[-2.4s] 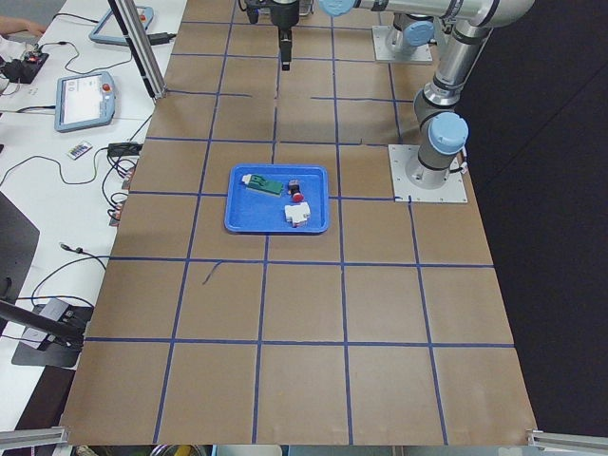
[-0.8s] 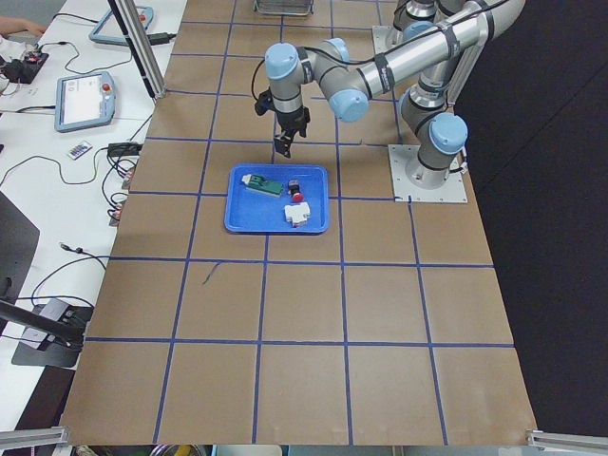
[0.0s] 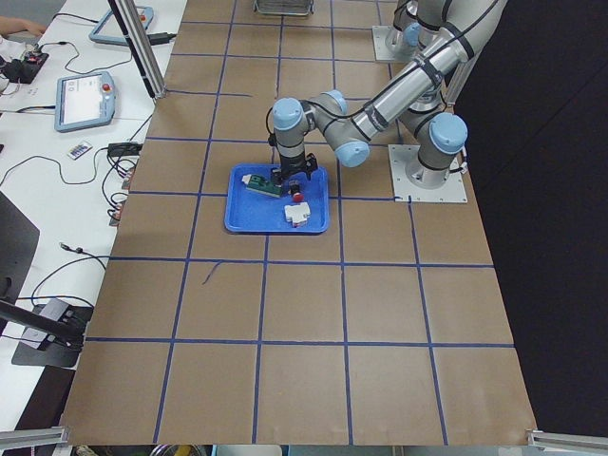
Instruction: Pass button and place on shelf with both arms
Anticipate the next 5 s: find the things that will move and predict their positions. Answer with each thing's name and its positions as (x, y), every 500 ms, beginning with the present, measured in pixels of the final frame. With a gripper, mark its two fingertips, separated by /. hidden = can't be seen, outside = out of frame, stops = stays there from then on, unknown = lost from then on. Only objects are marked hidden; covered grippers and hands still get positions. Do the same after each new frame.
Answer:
red-capped push button: (295, 191) (295, 191) (295, 191) (295, 190) (292, 178) (286, 137) (283, 85) (288, 59) (294, 32) (298, 21) (300, 19)
robot's left gripper: (285, 189)/(308, 180) (287, 199)/(310, 190) (287, 200)/(310, 192) (291, 201)/(307, 196) (291, 194)/(300, 192) (283, 150)/(292, 149) (279, 81)/(288, 81) (284, 48)/(293, 47) (290, 34)/(298, 33) (294, 32)/(303, 30) (297, 30)/(305, 28)
robot's right gripper: outside outside outside outside outside outside outside outside outside outside outside/(293, 9)

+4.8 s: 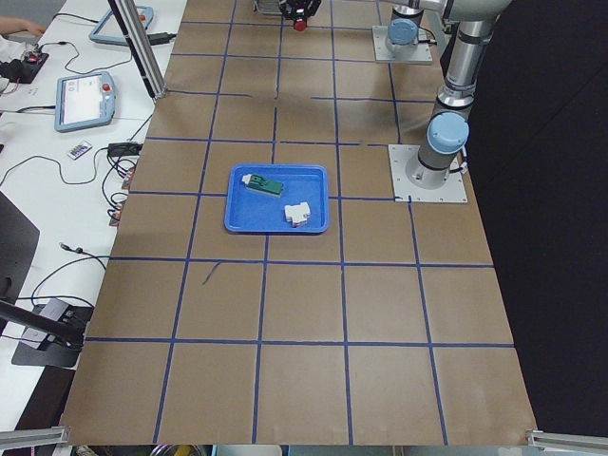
robot's left gripper: (296, 31)/(304, 29) (297, 29)/(305, 27) (297, 27)/(306, 26) (297, 27)/(306, 26) (297, 27)/(306, 26) (294, 26)/(309, 23) (292, 24)/(317, 18) (298, 43)/(321, 30) (295, 58)/(309, 41) (299, 71)/(305, 53) (298, 81)/(299, 64)
robot's right gripper: outside/(291, 1) outside/(295, 17) (300, 2)/(303, 21) (300, 5)/(301, 20) (299, 10)/(299, 18) (299, 10)/(299, 17) (301, 7)/(301, 12) outside outside outside outside

